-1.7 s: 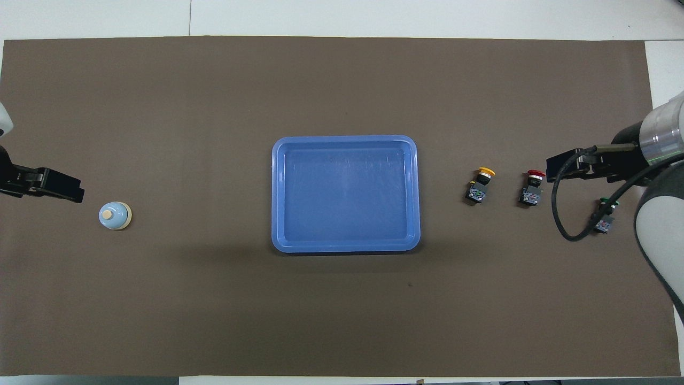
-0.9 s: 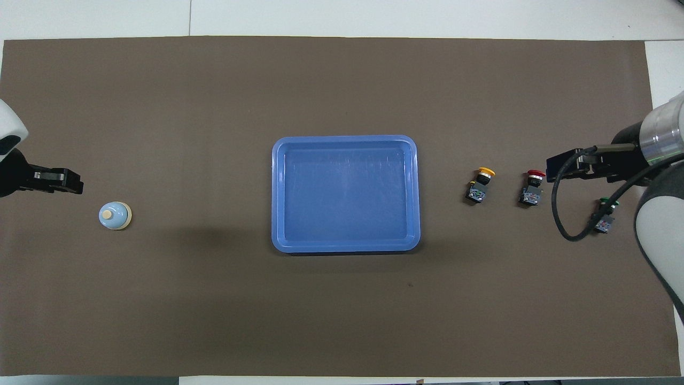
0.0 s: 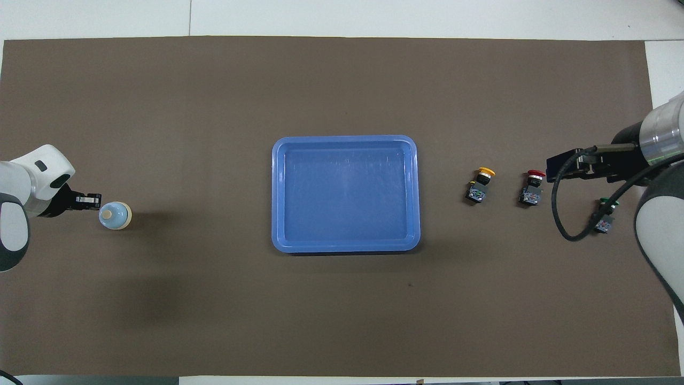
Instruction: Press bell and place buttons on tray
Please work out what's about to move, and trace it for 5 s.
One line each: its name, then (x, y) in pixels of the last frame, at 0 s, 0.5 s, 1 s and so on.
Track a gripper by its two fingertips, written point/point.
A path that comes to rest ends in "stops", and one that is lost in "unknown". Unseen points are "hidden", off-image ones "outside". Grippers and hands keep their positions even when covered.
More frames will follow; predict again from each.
robot's left gripper: (95, 202)/(95, 202) (103, 210)/(102, 210) (84, 198)/(57, 198) (63, 206)/(9, 205) (80, 196)/(27, 198) (83, 190)/(31, 192) (84, 188)/(32, 190) (66, 188)/(11, 190) stops
robot's right gripper: (609, 175)/(552, 175) (609, 175)/(552, 175) (609, 175)/(552, 175) (609, 175)/(552, 175) (610, 175)/(554, 175) (614, 181)/(558, 179) (558, 197)/(511, 188) (509, 203)/(472, 192) (502, 197)/(468, 186) (492, 193)/(469, 185) (490, 180)/(474, 174)

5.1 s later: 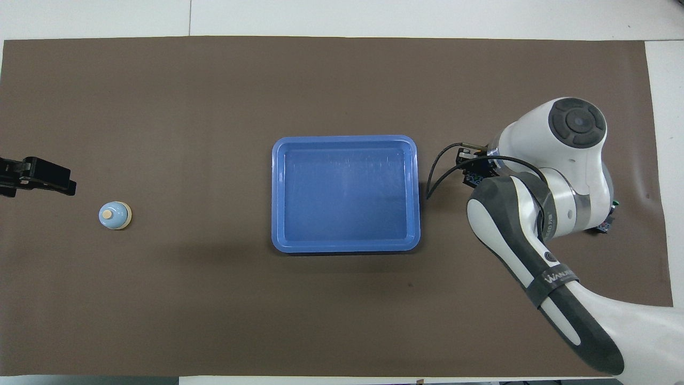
yellow push button: (476, 170) (420, 178) (386, 185) stops
red push button: hidden hidden (531, 188) (531, 188) (531, 188) (531, 188) (531, 188) (531, 188) (530, 188) (502, 168) (416, 167)
robot's right gripper: (486, 175)/(469, 170) (417, 178)/(400, 177) (394, 186)/(378, 186) (396, 192)/(377, 192) (441, 180)/(402, 175) (529, 169)/(487, 158) (555, 187)/(518, 175) (545, 196)/(511, 185) (535, 193)/(519, 188) (515, 169)/(498, 164) (416, 173)/(398, 169)

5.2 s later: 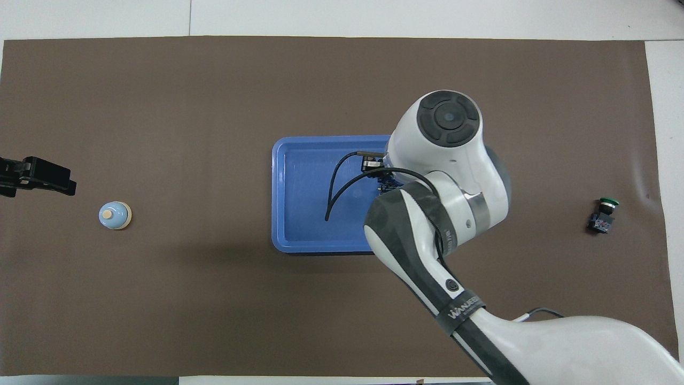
red push button: (386, 171) (353, 187) stops
green push button: (604, 216) (604, 216) (604, 216) (604, 216) (604, 216) (604, 216) (604, 216) (604, 216) (604, 216) (597, 208) (541, 185)
robot's right gripper: (391, 184)/(373, 182) (362, 193)/(346, 191) (367, 196)/(344, 190) (402, 187)/(365, 171) (524, 171)/(481, 154) (631, 184)/(587, 173) (640, 209)/(599, 200) (624, 216)/(585, 207) (627, 220)/(592, 212) (611, 216)/(594, 213) (561, 178)/(542, 174)

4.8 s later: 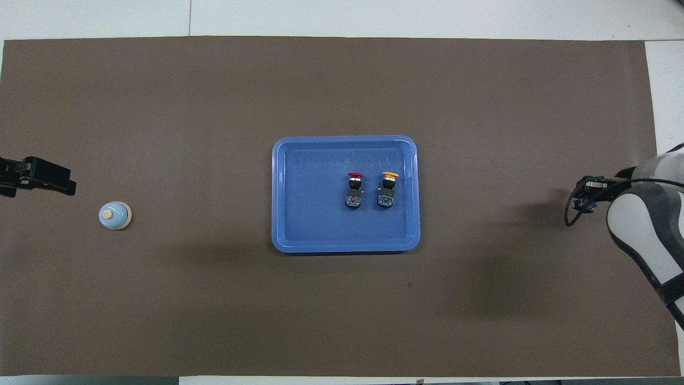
green push button: (588, 195) (491, 174) (385, 177) (322, 185) (317, 192) hidden (315, 200) stops
robot's left gripper: (66, 188)/(11, 191) (66, 188)/(11, 191) (66, 188)/(11, 191) (66, 188)/(11, 191) (66, 188)/(11, 191) (66, 188)/(11, 191) (66, 188)/(11, 191) (66, 188)/(11, 191) (66, 188)/(11, 191) (67, 187)/(11, 190) (59, 192)/(48, 194)
robot's right gripper: (599, 199)/(581, 195) (502, 174)/(482, 169) (388, 180)/(370, 174) (334, 186)/(317, 182) (329, 197)/(312, 195) (336, 200)/(301, 194) (394, 176)/(354, 162) (485, 158)/(439, 146) (568, 154)/(519, 150) (636, 178)/(578, 173) (637, 185)/(579, 179)

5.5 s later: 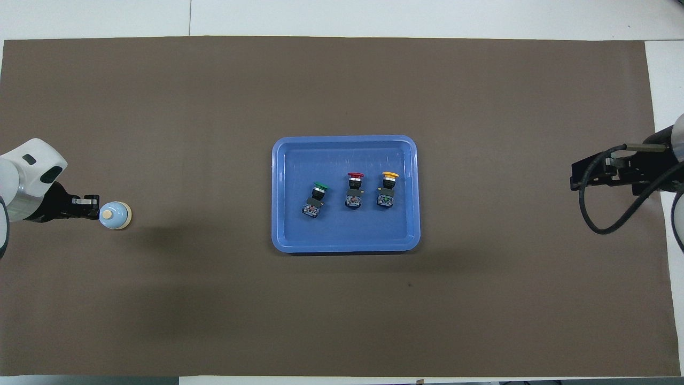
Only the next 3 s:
robot's left gripper: (93, 211)/(92, 211) (94, 210)/(93, 210) (105, 212)/(104, 212) (66, 196)/(65, 196) (71, 210)/(33, 212) (79, 199)/(29, 200) (82, 194)/(30, 194)

